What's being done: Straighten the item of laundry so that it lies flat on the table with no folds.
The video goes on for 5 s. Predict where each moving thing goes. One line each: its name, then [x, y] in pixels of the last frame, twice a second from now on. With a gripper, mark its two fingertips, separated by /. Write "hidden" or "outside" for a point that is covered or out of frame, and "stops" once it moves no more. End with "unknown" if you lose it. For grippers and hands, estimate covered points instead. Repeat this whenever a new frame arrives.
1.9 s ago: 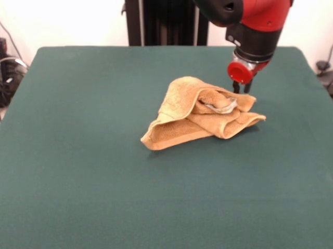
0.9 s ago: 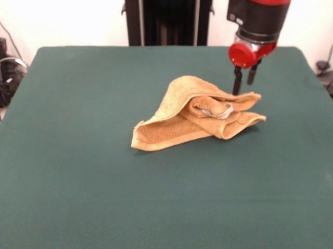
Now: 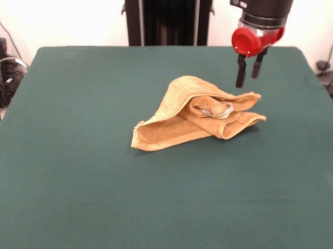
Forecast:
gripper: [255, 78]/[244, 85] [256, 82]/[244, 89] [258, 94]/[246, 102] [258, 100]/[246, 107] [258, 100]/[246, 107] [250, 94]/[236, 101] [242, 89]/[229, 96] [245, 89]/[232, 96] [245, 89]/[232, 96] [244, 93]/[232, 101] [239, 99]/[228, 107]

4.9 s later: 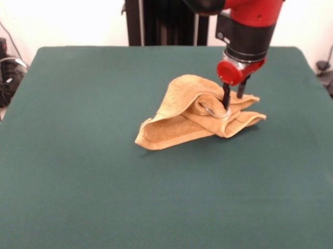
orange towel: [197, 113] [198, 112] [198, 112] [202, 110] [203, 110] [202, 112] [193, 110] [179, 109] stops
gripper: [240, 98]/[229, 106] [239, 99]/[228, 108] [239, 99]/[228, 108] [238, 103]/[238, 103] [240, 103]/[240, 103] [242, 100]/[237, 105] [231, 92]/[220, 100] [212, 86]/[200, 94] [218, 86]/[206, 94] stops

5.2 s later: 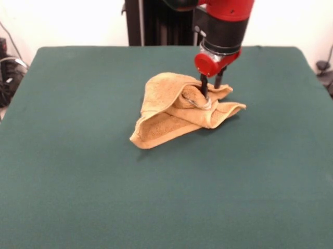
orange towel: [180, 108] [183, 106] [183, 106] [180, 107] [153, 109] [143, 109] [144, 108] [152, 99] [159, 92] [160, 88] [158, 89]
gripper: [217, 89]/[207, 96] [214, 92]/[209, 96] [211, 94]/[211, 94] [206, 95]/[206, 95] [177, 94]/[177, 94] [166, 93]/[166, 93] [167, 89]/[167, 89] [177, 69]/[177, 69] [187, 53]/[187, 53] [186, 45]/[186, 45] [183, 45]/[183, 45]

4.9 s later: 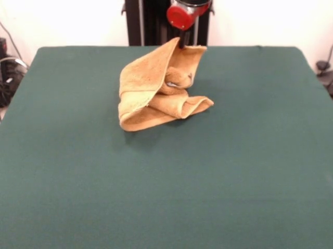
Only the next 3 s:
orange towel: [159, 88] [151, 91] [139, 98] [132, 96] [125, 90] [121, 91] [91, 89]
gripper: [185, 45]/[185, 45] [164, 48]/[164, 48] [132, 56]/[132, 56] [112, 60]/[112, 60] [93, 62]/[93, 62] [72, 64]/[72, 64] [35, 47]/[35, 47]

